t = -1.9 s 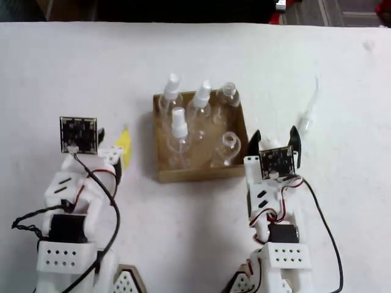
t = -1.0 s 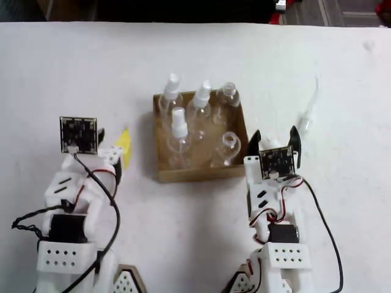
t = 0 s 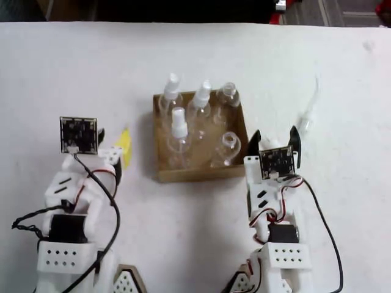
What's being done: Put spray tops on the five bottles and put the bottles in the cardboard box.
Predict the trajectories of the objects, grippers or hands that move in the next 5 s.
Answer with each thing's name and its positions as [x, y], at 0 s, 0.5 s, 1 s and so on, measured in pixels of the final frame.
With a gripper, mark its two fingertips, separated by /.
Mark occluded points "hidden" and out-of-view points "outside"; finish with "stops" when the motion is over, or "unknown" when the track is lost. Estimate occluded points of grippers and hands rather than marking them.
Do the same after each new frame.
white spray top with tube: [309, 115] [309, 115] [309, 115] [309, 115] [309, 115] hidden hidden hidden hidden [343, 170] [343, 170]
right gripper: [258, 129]/[294, 125] [258, 129]/[294, 125] [273, 121]/[307, 120] [291, 112]/[322, 113] [304, 101]/[332, 104] [303, 101]/[327, 99] [306, 118]/[324, 109] [319, 139]/[332, 127] [339, 163]/[348, 150] [363, 157]/[373, 142] [361, 173]/[366, 154]

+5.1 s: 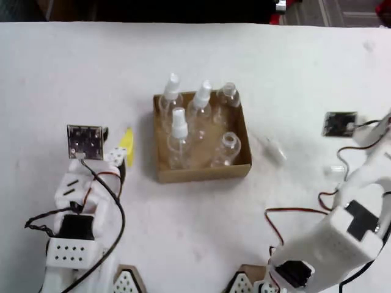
white spray top with tube: [343, 170] hidden hidden hidden hidden [252, 23] [240, 23] [233, 27] [231, 48] [231, 68] [234, 75]
left gripper: [107, 127]/[129, 127] [105, 129]/[127, 128] [100, 132]/[121, 129] [98, 132]/[119, 129] [97, 133]/[117, 131] [97, 129]/[117, 127] stops
right gripper: [360, 176]/[365, 156] [342, 177]/[345, 162] [340, 171]/[342, 163] [327, 137]/[332, 131] [289, 65]/[298, 62] [246, 10]/[260, 9] [233, 10]/[247, 9] [226, 14]/[241, 13] [224, 35]/[238, 34] [225, 56]/[238, 55] [228, 62]/[242, 61]

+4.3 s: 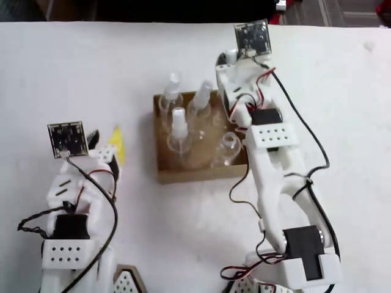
white spray top with tube: [230, 66] [233, 72] [235, 79] [238, 84] [236, 87] [231, 91] stops
right gripper: [224, 54]/[237, 53] [227, 59]/[240, 59] [230, 65]/[244, 65] [232, 70]/[249, 70] [235, 68]/[261, 67] [274, 58]/[306, 60] [303, 94]/[333, 92] [304, 122]/[330, 116] [290, 137]/[312, 127] [275, 153]/[293, 139] [271, 155]/[284, 144]

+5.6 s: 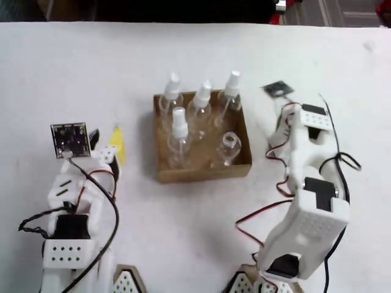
white spray top with tube: [278, 148] hidden hidden hidden hidden [304, 164] stops
right gripper: [280, 154]/[288, 148] [318, 153]/[324, 156] [316, 152]/[321, 158] [312, 152]/[316, 161] [307, 153]/[310, 163] [299, 153]/[305, 165] [299, 145]/[312, 157] [319, 149]/[338, 146] [314, 159]/[334, 144] [304, 168]/[322, 152] [299, 172]/[311, 155]

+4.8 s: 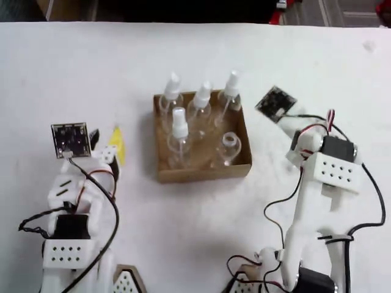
white spray top with tube: [304, 164] [304, 164] [304, 167] [306, 167] hidden hidden hidden hidden [285, 94] [266, 89] [246, 83]
right gripper: [298, 172]/[314, 156] [300, 174]/[305, 154] [303, 174]/[304, 155] [308, 173]/[307, 157] [309, 171]/[308, 161] [308, 161]/[308, 153] [308, 142]/[312, 136] [302, 116]/[313, 113] [278, 78]/[296, 80] [259, 71]/[276, 74] [240, 64]/[257, 67]

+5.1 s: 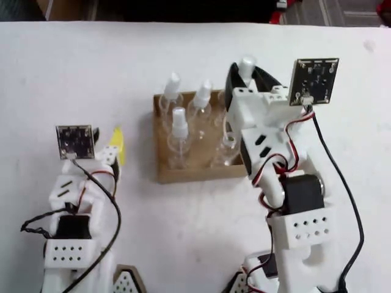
white spray top with tube: [243, 82] [248, 84] [247, 103] [241, 115] [238, 122] [235, 127] [232, 132] [227, 136] [227, 137] [233, 135] [234, 135]
left gripper: [98, 128]/[119, 126] [98, 128]/[119, 126] [98, 128]/[119, 126] [98, 128]/[119, 126] [98, 128]/[119, 126] [98, 128]/[119, 126] [98, 128]/[119, 126] [98, 127]/[119, 126] [98, 127]/[119, 126] [97, 126]/[118, 125] [90, 125]/[110, 122]
right gripper: [236, 63]/[253, 66] [241, 65]/[259, 69] [241, 86]/[257, 90] [235, 100]/[250, 103] [231, 108]/[246, 110] [228, 114]/[243, 115] [225, 120]/[240, 120] [218, 128]/[235, 125] [214, 132]/[237, 125] [221, 127]/[254, 118] [254, 123]/[295, 118]

